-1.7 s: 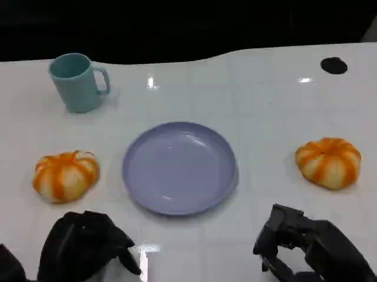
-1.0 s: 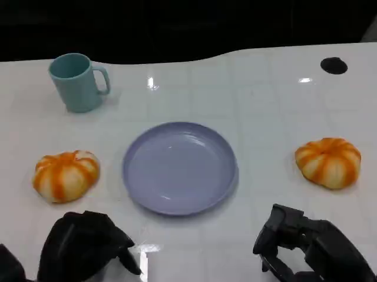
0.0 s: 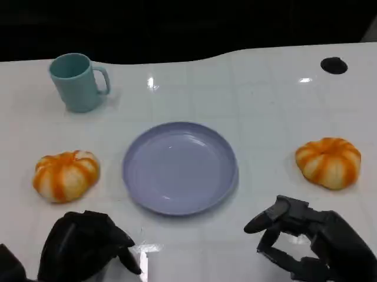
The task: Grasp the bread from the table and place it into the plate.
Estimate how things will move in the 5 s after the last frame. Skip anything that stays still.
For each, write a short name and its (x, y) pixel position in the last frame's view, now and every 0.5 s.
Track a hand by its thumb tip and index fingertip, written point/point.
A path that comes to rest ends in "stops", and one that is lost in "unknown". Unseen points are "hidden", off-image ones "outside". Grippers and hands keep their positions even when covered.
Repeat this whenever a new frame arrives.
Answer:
right robot hand: (257, 250)/(245, 230) (272, 239)/(250, 204) (286, 228)/(255, 177) (300, 217)/(268, 160) (314, 205)/(283, 145) (318, 200)/(289, 142) (321, 198)/(292, 141) (323, 196)/(296, 140) (325, 195)/(304, 144) (327, 194)/(312, 149) (324, 190)/(311, 151)

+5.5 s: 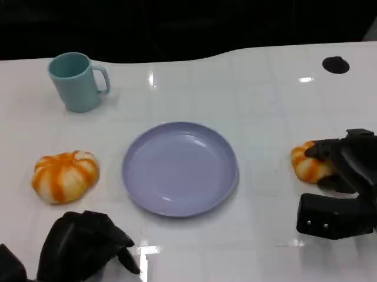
orange striped bread roll: (322, 163) (313, 157) (275, 154) (240, 157) (217, 163) (195, 169) (186, 172) stops
right robot hand: (318, 183)/(305, 153) (308, 180)/(298, 154) (273, 179)/(263, 154) (241, 181)/(230, 150) (220, 182)/(207, 143) (199, 183)/(185, 135) (200, 193)/(183, 137) (220, 206)/(200, 155) (238, 218)/(223, 187) (254, 230)/(247, 223) (258, 239)/(251, 235)

